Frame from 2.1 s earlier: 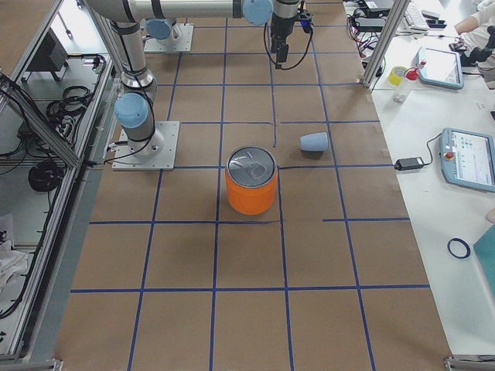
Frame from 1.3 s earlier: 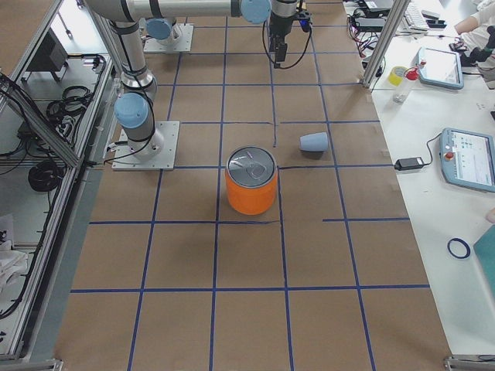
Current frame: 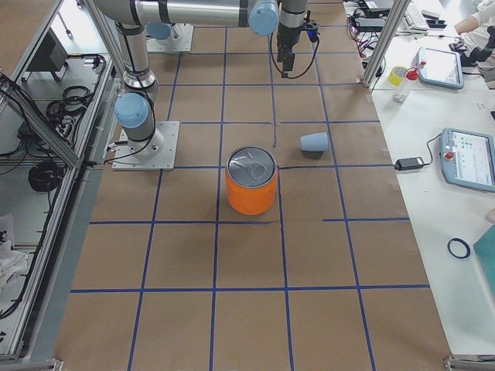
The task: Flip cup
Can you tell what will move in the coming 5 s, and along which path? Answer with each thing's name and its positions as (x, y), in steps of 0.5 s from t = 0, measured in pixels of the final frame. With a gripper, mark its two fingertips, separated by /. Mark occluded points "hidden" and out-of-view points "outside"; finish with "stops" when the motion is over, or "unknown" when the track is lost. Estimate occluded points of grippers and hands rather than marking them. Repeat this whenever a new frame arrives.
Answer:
light blue cup: (314, 142) (314, 142) (314, 142) (314, 142) (314, 142) (314, 142) (315, 123) (308, 102) (297, 83) (287, 66) (285, 66)
left gripper: (285, 78)/(285, 71) (299, 109)/(299, 101) (312, 134)/(311, 125) (318, 149)/(317, 138) (320, 150)/(318, 139) (321, 151)/(320, 140) (323, 131)/(321, 121) (317, 106)/(313, 98) (305, 84)/(299, 79) (294, 64)/(286, 61) (291, 63)/(283, 60)

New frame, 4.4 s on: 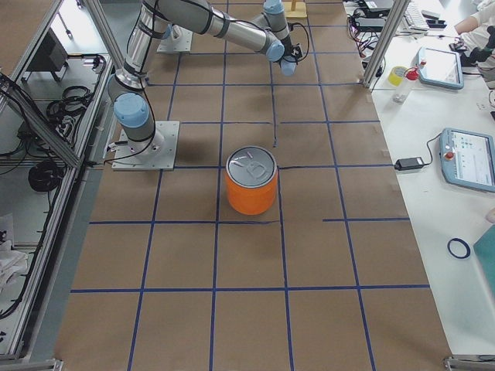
left gripper: (294, 64)/(286, 61) (291, 63)/(283, 60) (289, 62)/(281, 59) (290, 57)/(282, 55) (294, 59)/(287, 56) (303, 68)/(297, 63) (307, 85)/(304, 78) (300, 96)/(299, 89) (284, 77)/(284, 71) (280, 75)/(280, 68) (277, 73)/(277, 67)
right gripper: outside outside outside outside outside outside outside (282, 42)/(282, 36) (282, 58)/(282, 52) (285, 56)/(285, 51) (288, 54)/(288, 49)

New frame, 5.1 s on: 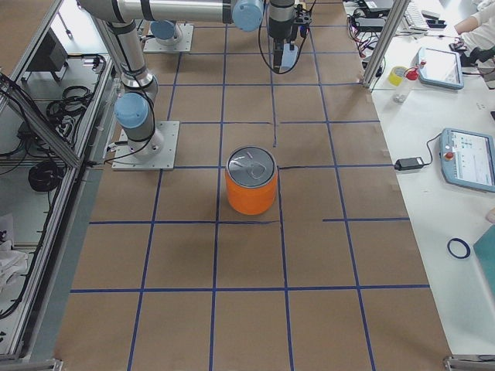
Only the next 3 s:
light blue cup: (288, 55) (292, 41) (295, 29) (293, 32) stops
right gripper: (292, 49)/(291, 44) (295, 37)/(294, 32) (298, 25)/(296, 20) (296, 27)/(294, 22) (295, 27)/(293, 22) (296, 23)/(294, 17) (296, 18)/(295, 13)

